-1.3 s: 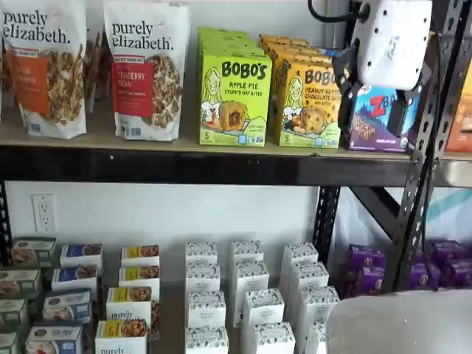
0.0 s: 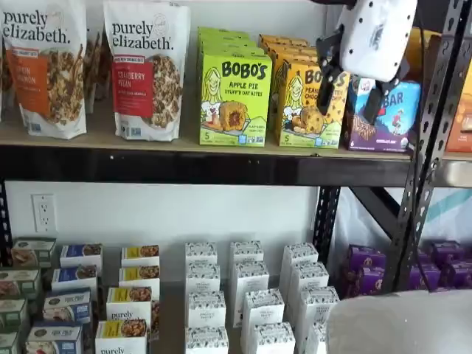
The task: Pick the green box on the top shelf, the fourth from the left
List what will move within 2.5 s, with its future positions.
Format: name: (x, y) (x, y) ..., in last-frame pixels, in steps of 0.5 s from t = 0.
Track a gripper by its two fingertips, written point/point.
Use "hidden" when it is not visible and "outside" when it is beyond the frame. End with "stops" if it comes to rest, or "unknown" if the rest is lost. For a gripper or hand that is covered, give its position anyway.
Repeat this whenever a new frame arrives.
robot gripper: (322, 113)/(369, 122) (307, 101)/(353, 109) (294, 94)/(339, 103) (287, 84)/(332, 93) (279, 71)/(323, 80) (271, 66)/(314, 76)

